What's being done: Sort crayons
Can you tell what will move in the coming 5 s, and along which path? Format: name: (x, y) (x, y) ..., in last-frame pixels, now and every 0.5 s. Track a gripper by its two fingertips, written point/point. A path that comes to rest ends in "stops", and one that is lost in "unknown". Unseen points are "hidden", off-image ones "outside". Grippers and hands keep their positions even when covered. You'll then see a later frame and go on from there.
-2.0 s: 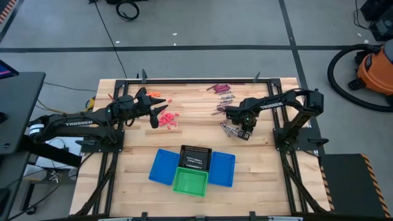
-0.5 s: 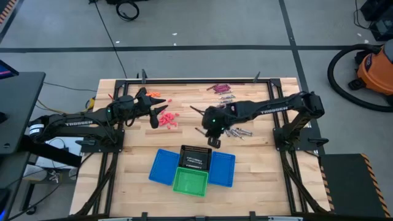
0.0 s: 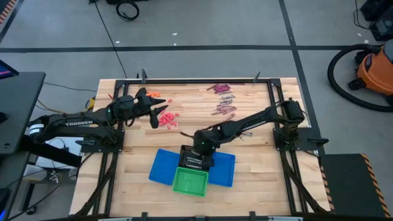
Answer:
grey crayon: hidden hidden hidden hidden hidden hidden hidden hidden hidden (190, 146) (192, 156)
robot's right gripper: (201, 156)/(201, 155) (201, 154)/(201, 152) (217, 136)/(218, 133) (225, 134)/(227, 132) (227, 134)/(228, 131) (228, 134)/(228, 133) (225, 131)/(225, 130) (225, 131)/(225, 130) (200, 138)/(200, 138) (195, 147)/(195, 146) (197, 158)/(197, 157)

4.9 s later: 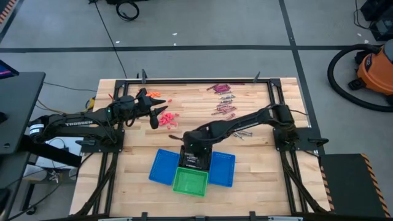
grey crayon: (244, 131) (244, 131) (244, 131) (244, 131) (244, 131) (244, 131) (244, 131) (244, 131) (243, 130) (238, 126) (221, 126)
robot's right gripper: (196, 156)/(196, 156) (199, 160)/(199, 157) (207, 140)/(208, 136) (227, 130)/(228, 127) (238, 126)/(239, 123) (245, 129)/(247, 126) (243, 131)/(245, 128) (244, 132)/(245, 130) (243, 130)/(244, 130) (239, 125)/(239, 125) (219, 123)/(219, 123)

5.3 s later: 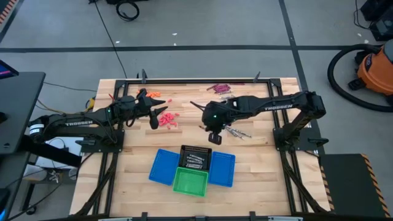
grey crayon: (206, 130) (200, 141) (197, 150) (198, 153) hidden hidden (198, 153) stops
robot's right gripper: (206, 130)/(206, 130) (197, 141)/(197, 140) (197, 149)/(197, 148) (197, 156)/(197, 156) (199, 157)/(199, 156) (199, 151)/(199, 149) (220, 137)/(221, 134) (239, 134)/(240, 131) (244, 135)/(245, 133) (245, 136)/(245, 136) (243, 133)/(243, 133)

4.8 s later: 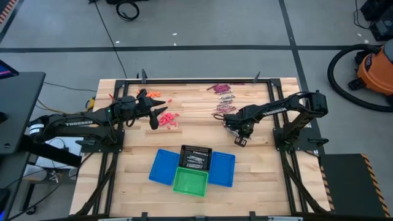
grey crayon: (244, 135) (238, 132) (215, 135) (200, 140) (197, 149) (196, 156) (195, 161) stops
robot's right gripper: (245, 135)/(245, 135) (237, 131)/(237, 131) (214, 136)/(214, 135) (199, 139)/(199, 138) (198, 148)/(198, 147) (196, 156)/(196, 156) (197, 157)/(197, 157) (197, 157)/(197, 155) (198, 151)/(198, 148) (224, 136)/(224, 133) (230, 125)/(231, 122)

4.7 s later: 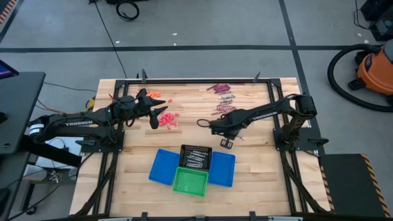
robot's right gripper: (229, 134)/(230, 131) (226, 121)/(226, 118) (234, 129)/(235, 126) (241, 137)/(242, 134) (241, 139)/(242, 136) (240, 139)/(241, 137) (239, 135)/(239, 135) (232, 139)/(232, 139) (226, 151)/(226, 151) (226, 164)/(226, 164) (227, 165)/(227, 165)

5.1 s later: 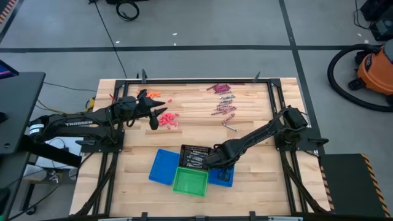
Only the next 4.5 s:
robot's right gripper: (227, 165)/(227, 165) (226, 166)/(227, 162) (218, 144)/(219, 141) (212, 144)/(212, 141) (210, 152)/(210, 148) (217, 148)/(218, 144) (216, 155)/(217, 151) (214, 152)/(216, 148) (212, 152)/(214, 147) (212, 154)/(214, 149)

